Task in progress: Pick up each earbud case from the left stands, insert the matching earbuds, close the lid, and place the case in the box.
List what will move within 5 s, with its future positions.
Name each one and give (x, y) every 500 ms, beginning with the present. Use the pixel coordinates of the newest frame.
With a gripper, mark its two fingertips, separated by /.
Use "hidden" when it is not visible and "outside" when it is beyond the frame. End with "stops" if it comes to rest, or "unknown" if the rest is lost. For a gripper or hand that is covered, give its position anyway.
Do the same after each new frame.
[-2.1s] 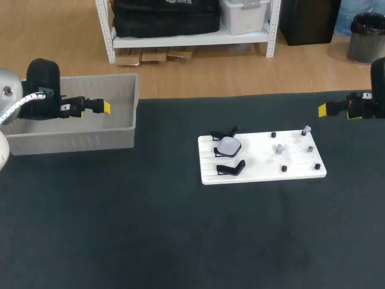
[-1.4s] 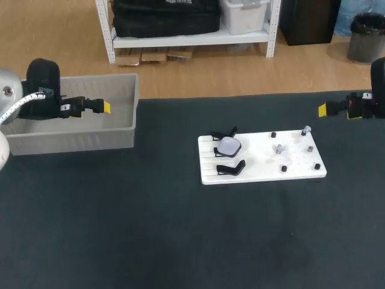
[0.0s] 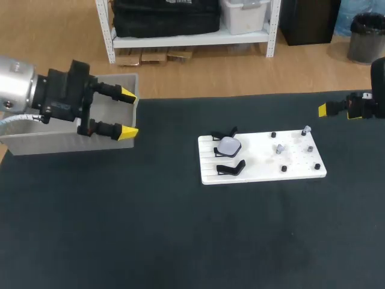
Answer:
robot's left gripper: (135, 100)/(136, 131) (167, 120)/(169, 146) (193, 128)/(195, 154) (202, 129)/(204, 154) (207, 131)/(211, 154) (209, 132)/(213, 156) (215, 135)/(220, 158) (223, 140)/(226, 158) (227, 144)/(229, 155) (228, 145)/(230, 153) (229, 147)/(230, 153)

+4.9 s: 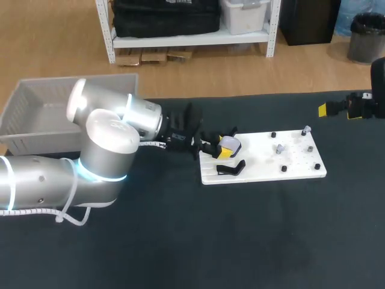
lavender earbud case: (229, 145) (226, 133) (229, 122) (243, 117) (246, 121) (244, 122) (246, 119) (244, 114) (241, 109) (241, 105) (241, 103)
robot's left gripper: (229, 147)/(230, 153) (226, 134)/(227, 140) (230, 121)/(231, 127) (245, 118)/(246, 125) (247, 122)/(248, 129) (247, 123)/(247, 131) (248, 123)/(249, 130) (245, 119)/(246, 126) (244, 110)/(245, 117) (243, 108)/(245, 115) (244, 106)/(245, 113)
robot's right gripper: (321, 114)/(348, 116) (321, 114)/(348, 116) (293, 126)/(320, 126) (258, 135)/(286, 132) (257, 131)/(285, 129) (257, 128)/(285, 126) (255, 128)/(282, 126) (266, 117)/(294, 112) (299, 127)/(328, 114) (309, 135)/(339, 120) (308, 134)/(338, 119)

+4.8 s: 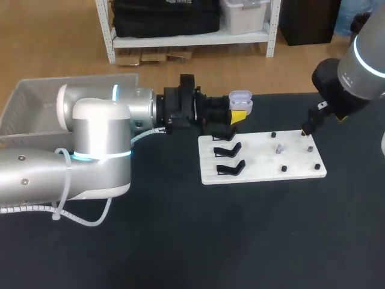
lavender earbud: hidden hidden (307, 129) (307, 129) (307, 129) (307, 129) (308, 129) (311, 127) (314, 116) (314, 107) (303, 106)
robot's right gripper: (308, 134)/(338, 119) (309, 139)/(339, 122) (304, 138)/(332, 121) (307, 133)/(320, 125) (304, 137)/(317, 130) (304, 137)/(315, 131) (305, 135)/(313, 131) (306, 135)/(311, 132) (314, 120)/(320, 118) (307, 110)/(313, 107) (307, 114)/(314, 111)

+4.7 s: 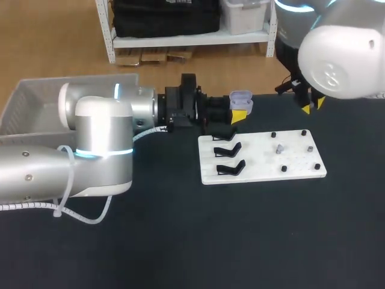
lavender earbud: (312, 105) (296, 106) (280, 106) (265, 102) (251, 97) (245, 96) (245, 97) (245, 99) (245, 101) stops
robot's right gripper: (309, 111)/(315, 108) (297, 113)/(305, 111) (278, 112)/(285, 112) (267, 107)/(274, 108) (250, 95)/(256, 97) (245, 99)/(251, 101) (246, 102)/(252, 104) (246, 101)/(252, 103) (246, 104)/(252, 106) (239, 94)/(254, 99) (238, 103)/(274, 109)

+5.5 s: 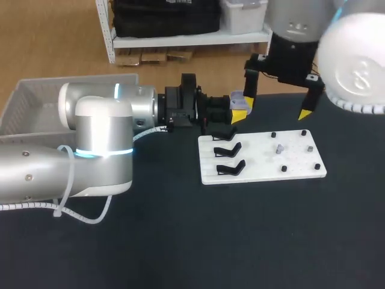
robot's right gripper: (256, 107)/(300, 118) (265, 113)/(305, 126) (275, 145)/(313, 153) (270, 154)/(300, 158) (270, 153)/(292, 155) (272, 152)/(288, 153) (274, 153)/(288, 154) (277, 152)/(285, 153) stops

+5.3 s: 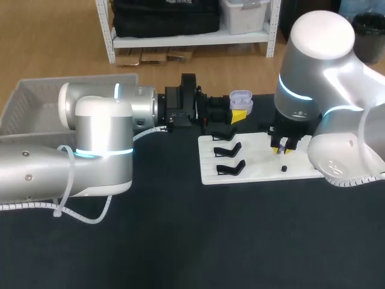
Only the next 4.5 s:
lavender earbud: (281, 148) (287, 143) (287, 119) (263, 107) (239, 94) (240, 95) (240, 96) stops
robot's right gripper: (279, 152)/(285, 153) (284, 147)/(291, 147) (282, 122)/(288, 120) (254, 94)/(260, 92) (236, 97)/(242, 95) (236, 99)/(242, 96) (236, 100)/(241, 97) (235, 101)/(241, 98) stops

